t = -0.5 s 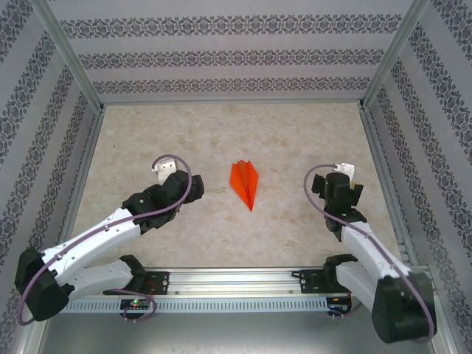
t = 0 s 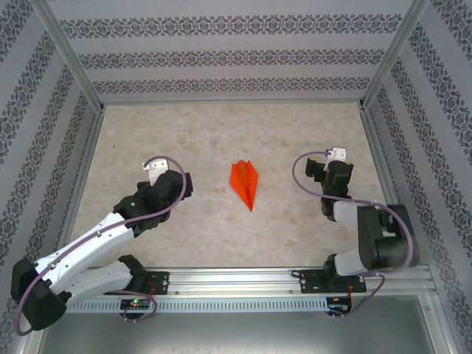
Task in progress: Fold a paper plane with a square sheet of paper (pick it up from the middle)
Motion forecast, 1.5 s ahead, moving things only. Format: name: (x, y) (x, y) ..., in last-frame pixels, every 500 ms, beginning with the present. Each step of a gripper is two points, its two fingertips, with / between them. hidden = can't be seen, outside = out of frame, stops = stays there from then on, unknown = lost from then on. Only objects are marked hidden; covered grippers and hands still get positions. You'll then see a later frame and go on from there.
robot's left gripper: (153, 182)/(182, 177) (121, 177)/(149, 167) (127, 182)/(154, 178) (136, 166)/(162, 165)

